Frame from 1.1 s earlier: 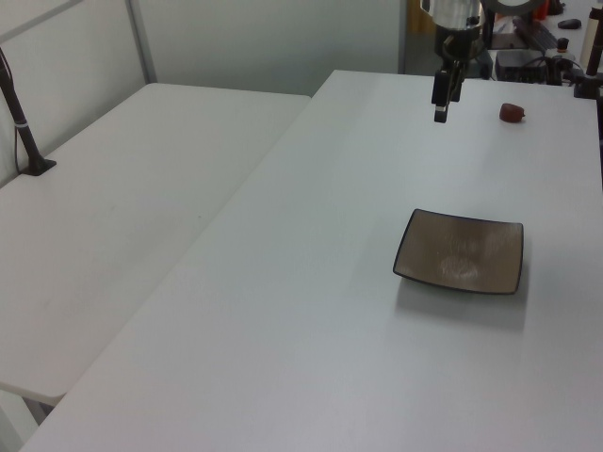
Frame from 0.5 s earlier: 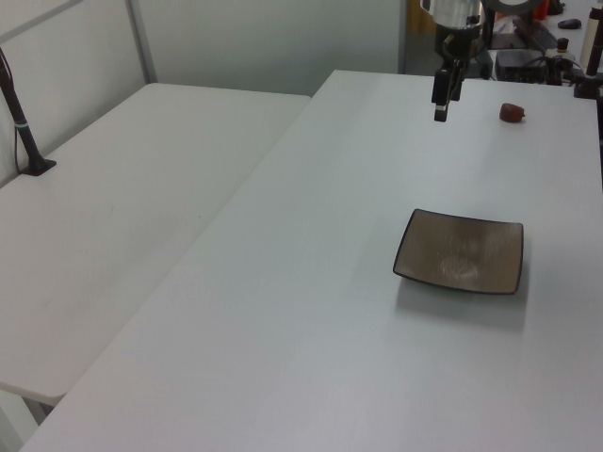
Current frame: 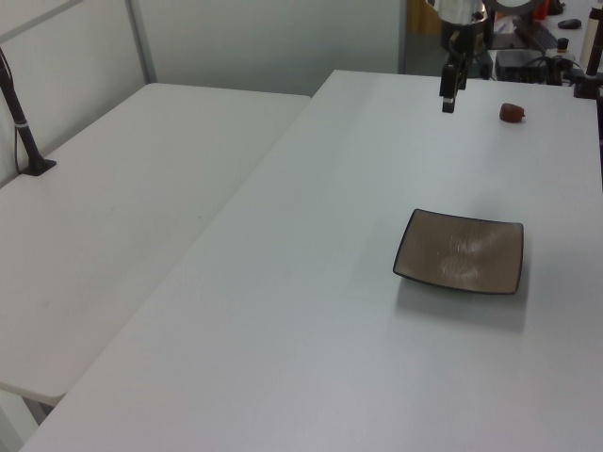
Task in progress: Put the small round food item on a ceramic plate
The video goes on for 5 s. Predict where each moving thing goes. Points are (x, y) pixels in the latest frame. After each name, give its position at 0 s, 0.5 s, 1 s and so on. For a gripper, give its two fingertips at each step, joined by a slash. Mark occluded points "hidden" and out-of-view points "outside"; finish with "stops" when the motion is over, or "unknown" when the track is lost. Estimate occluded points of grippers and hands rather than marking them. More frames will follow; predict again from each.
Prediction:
gripper: (460, 93)/(449, 115) (469, 80)/(463, 103) (480, 73)/(479, 96) (480, 93)/(479, 116) (501, 86)/(494, 108) (511, 88)/(493, 103) (519, 95)/(497, 108) (517, 102)/(493, 112) (511, 111)/(495, 118) (505, 114)/(502, 116) (501, 110)/(498, 111)

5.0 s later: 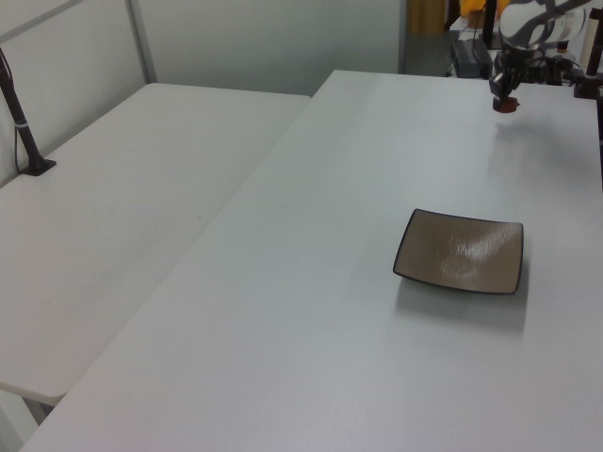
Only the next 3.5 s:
small round dark red fruit: (505, 105) (494, 90) (463, 106) (438, 153) (454, 215) (468, 254) (473, 264) (473, 265)
gripper: (499, 108)/(497, 110) (487, 95)/(485, 96) (453, 112)/(451, 113) (428, 164)/(426, 165) (449, 221)/(445, 228) (452, 214)/(441, 231) (457, 190)/(448, 209) (467, 117)/(459, 136)

